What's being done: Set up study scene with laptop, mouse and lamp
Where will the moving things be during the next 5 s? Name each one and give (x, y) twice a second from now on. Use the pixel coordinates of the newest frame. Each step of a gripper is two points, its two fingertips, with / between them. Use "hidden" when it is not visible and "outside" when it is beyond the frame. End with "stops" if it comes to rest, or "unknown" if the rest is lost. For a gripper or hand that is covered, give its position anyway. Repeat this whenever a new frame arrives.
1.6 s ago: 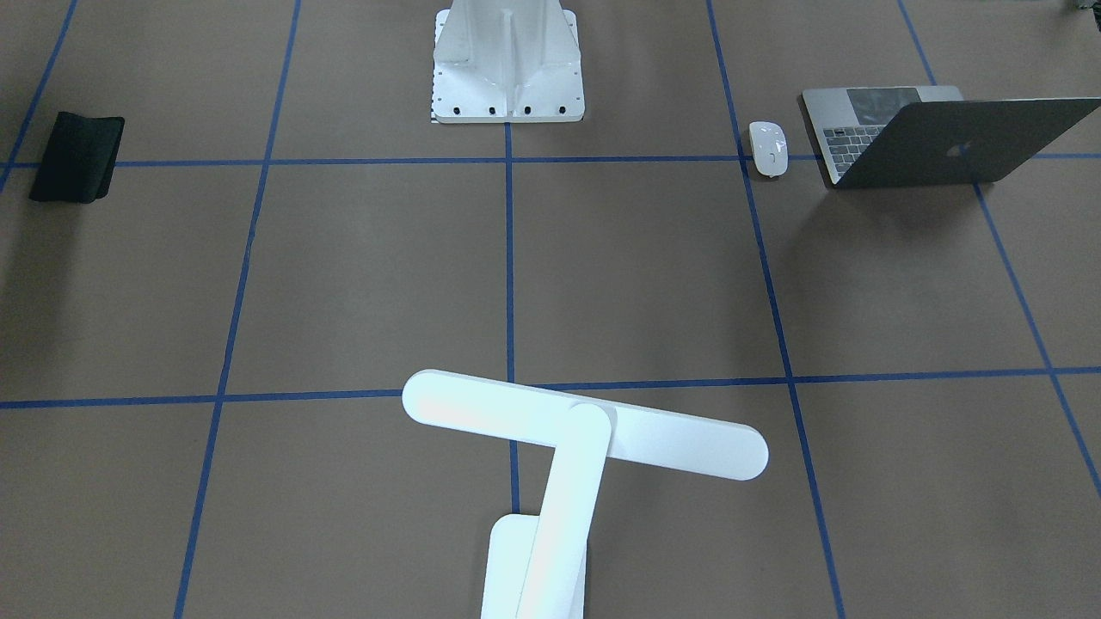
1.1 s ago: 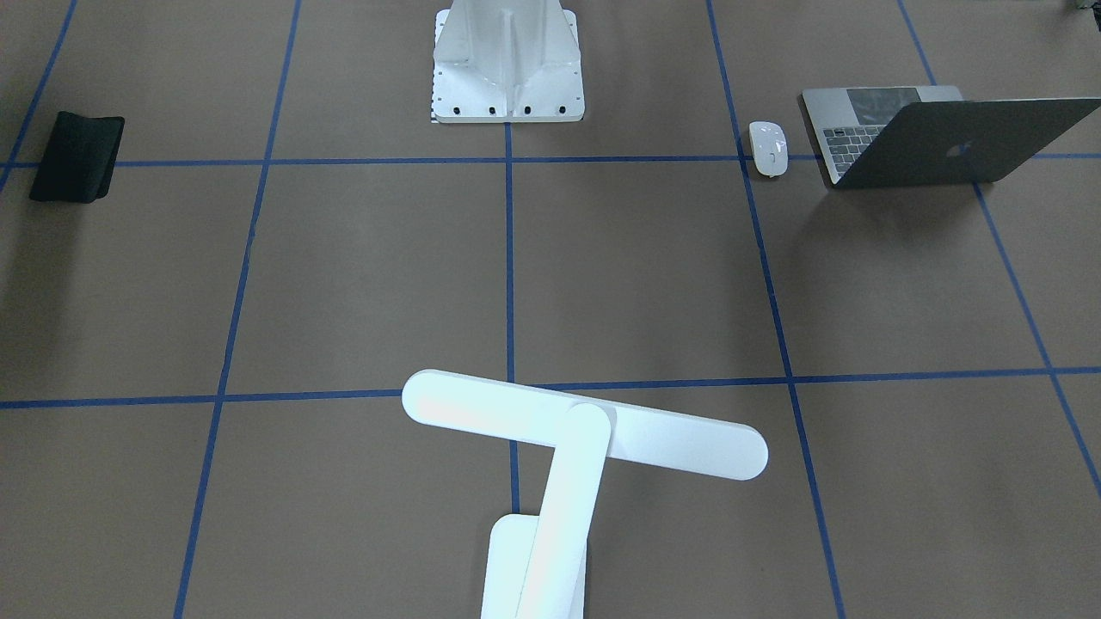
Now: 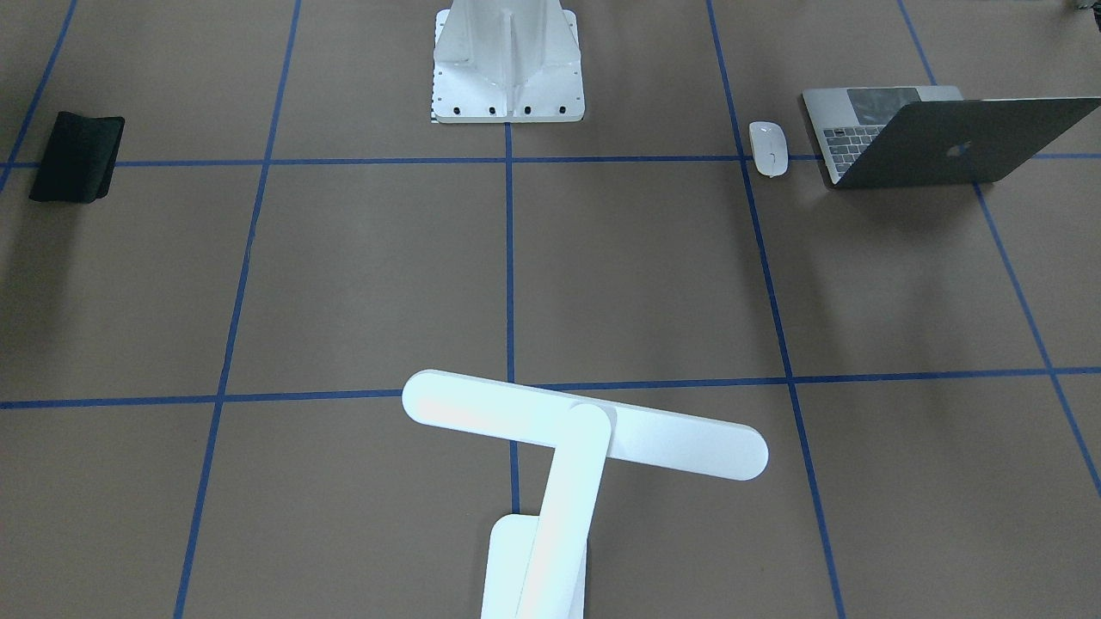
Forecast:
grey laptop: (936, 138) (936, 138) (936, 138) (936, 138) (936, 138) (936, 138) (936, 138) (939, 144) (942, 150) (944, 158) (933, 194)
robot's left gripper: outside outside/(1099, 141) (1091, 89)/(1095, 135) (1072, 90)/(1083, 137) (1039, 102)/(1049, 150) (1022, 102)/(1029, 149) (1007, 99)/(1010, 146) (990, 116)/(992, 133) (985, 125)/(985, 128) (973, 132)/(973, 135) (966, 168)/(966, 171)

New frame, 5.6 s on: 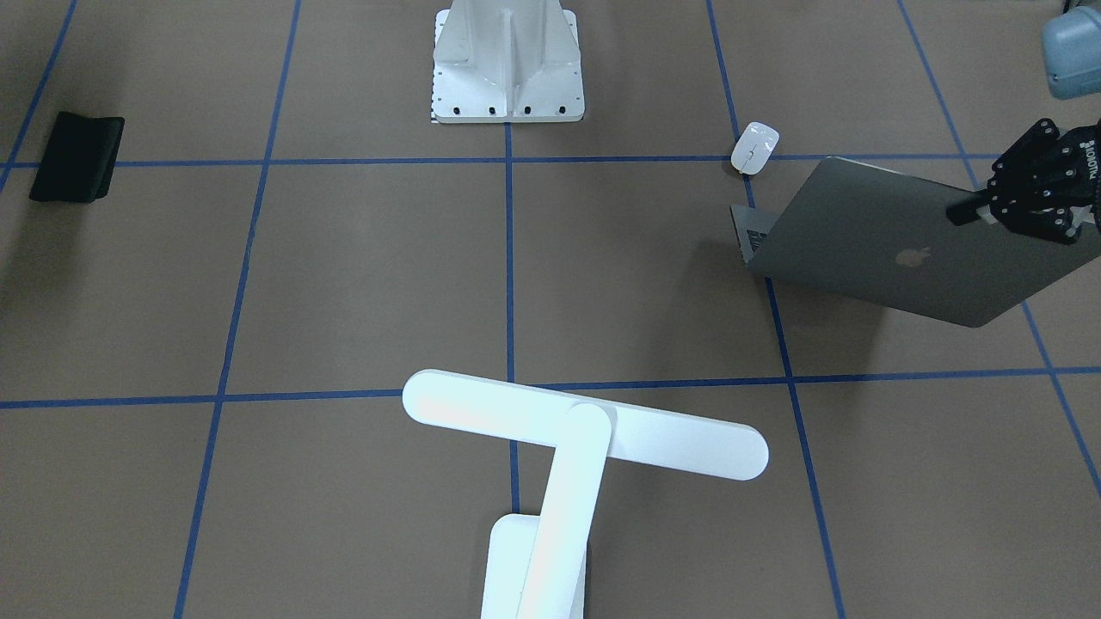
grey laptop: (912, 241) (843, 271) (773, 300) (695, 327) (629, 355) (615, 384) (601, 413) (594, 428) stops
robot's left gripper: (950, 213)/(951, 217) (872, 231)/(871, 235) (779, 281)/(779, 285) (681, 337)/(681, 341) (627, 365)/(627, 369) (627, 412)/(627, 416) (607, 437)/(608, 441) (598, 434)/(599, 444) (663, 389)/(667, 440) (772, 327)/(777, 374) (921, 294)/(921, 323)

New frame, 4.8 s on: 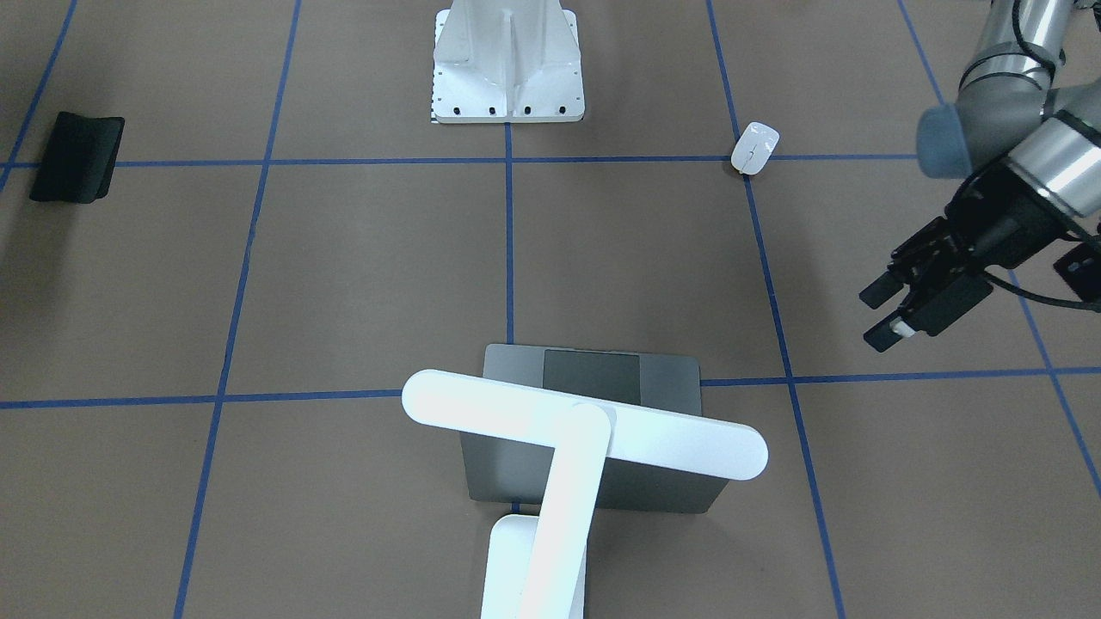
black mouse pad: (77, 156) (77, 156) (77, 156) (77, 156) (77, 156) (77, 156) (77, 156) (81, 156) (89, 156) (96, 155) (106, 173)
robot's left gripper: (857, 307)/(861, 346) (964, 279)/(954, 296) (1026, 246)/(1003, 248) (1050, 234)/(1027, 232) (1061, 232)/(1039, 230) (1064, 213)/(1042, 208) (1062, 193)/(1041, 186) (1063, 190)/(1041, 183) stops
robot's right gripper: outside outside outside (2, 171)/outside (32, 163)/outside (46, 159)/(5, 163) (61, 156)/(19, 161) (74, 154)/(32, 160) (78, 154)/(41, 159) (66, 156)/(63, 156) (72, 160)/(71, 161)

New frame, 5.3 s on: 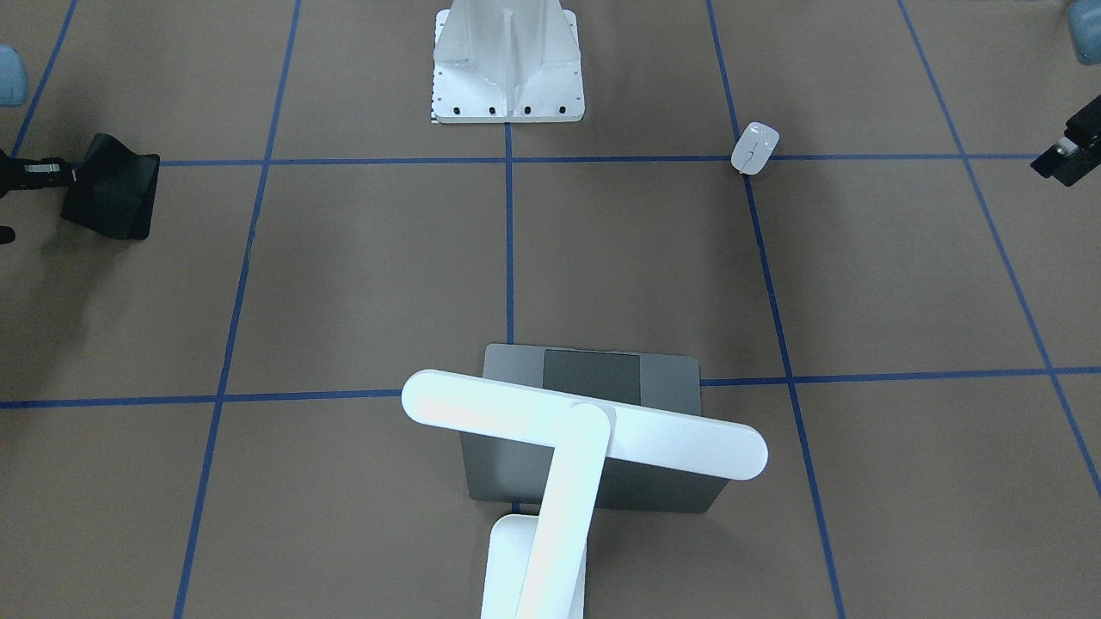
black mouse pad: (112, 187) (119, 234) (134, 277) (215, 297) (297, 316) (352, 332) (362, 342) (373, 352) (397, 387) (408, 402) (408, 402)
robot's left gripper: (1059, 182)/(1038, 173) (1060, 180)/(1038, 169) (1066, 178)/(1044, 165) (1070, 178)/(1048, 166) (1077, 176)/(1056, 163) (1082, 176)/(1060, 163) (1085, 175)/(1064, 162) (1086, 175)/(1065, 162) (1086, 175)/(1065, 163) (1082, 180)/(1062, 170) (995, 211)/(962, 210)
robot's right gripper: (78, 179)/(77, 179) (91, 220)/(89, 220) (122, 248)/(120, 248) (207, 257)/(205, 257) (296, 274)/(294, 274) (362, 296)/(360, 295) (382, 302)/(381, 302) (378, 305)/(377, 305) (391, 312)/(340, 310) (366, 315)/(280, 309) (284, 311)/(204, 305)

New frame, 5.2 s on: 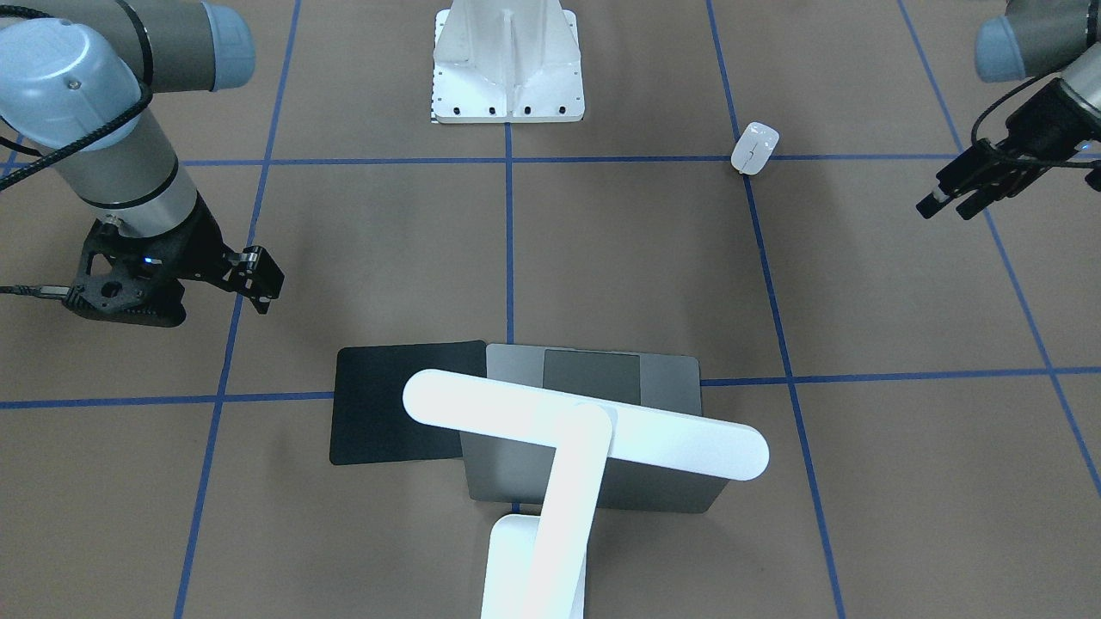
robot's left gripper: (958, 216)/(920, 214) (870, 212)/(824, 203) (839, 214)/(789, 197) (828, 197)/(777, 178) (825, 180)/(773, 160) (820, 165)/(767, 146) (820, 163)/(768, 145) (812, 157)/(760, 138) (794, 147)/(745, 130) stops
robot's right gripper: (261, 304)/(182, 297) (206, 289)/(128, 286) (183, 286)/(106, 293) (163, 292)/(87, 307) (120, 302)/(44, 324) (54, 315)/outside (38, 318)/outside stops

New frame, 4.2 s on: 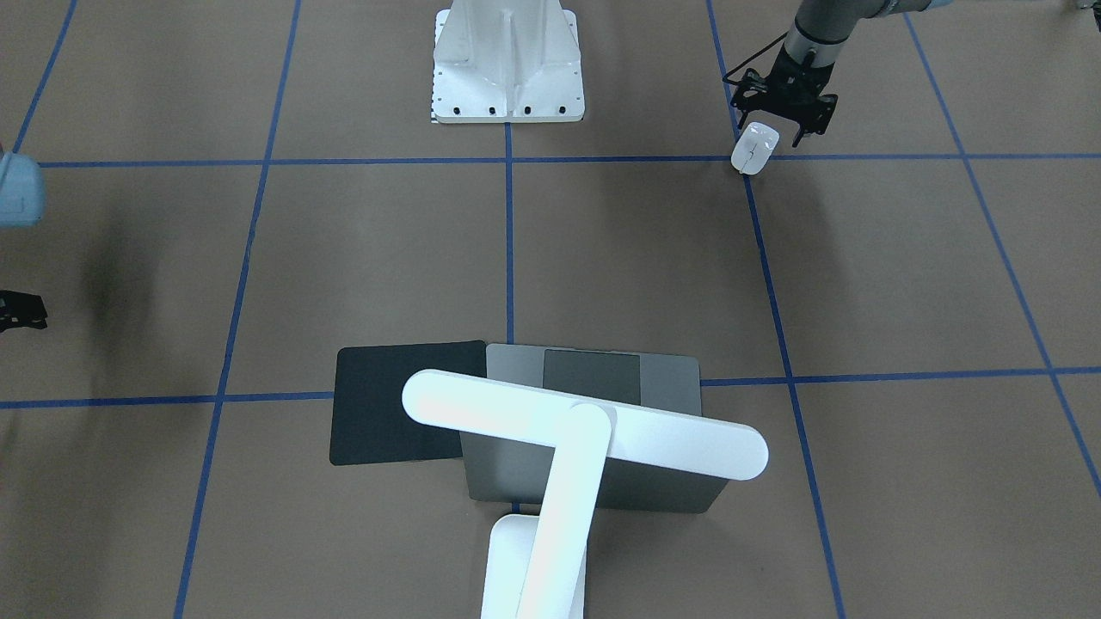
white computer mouse: (754, 148) (757, 149) (761, 149) (761, 150) (758, 150) (740, 148) (708, 148) (663, 156) (603, 179) (541, 203) (492, 222)
robot's left gripper: (791, 145)/(742, 128) (794, 151)/(745, 136) (789, 152)/(740, 136) (787, 153)/(739, 139) (778, 154)/(739, 143) (759, 154)/(727, 144) (722, 155)/(690, 143) (680, 164)/(647, 150) (619, 164)/(583, 151) (564, 193)/(526, 182) (497, 237)/(458, 231)

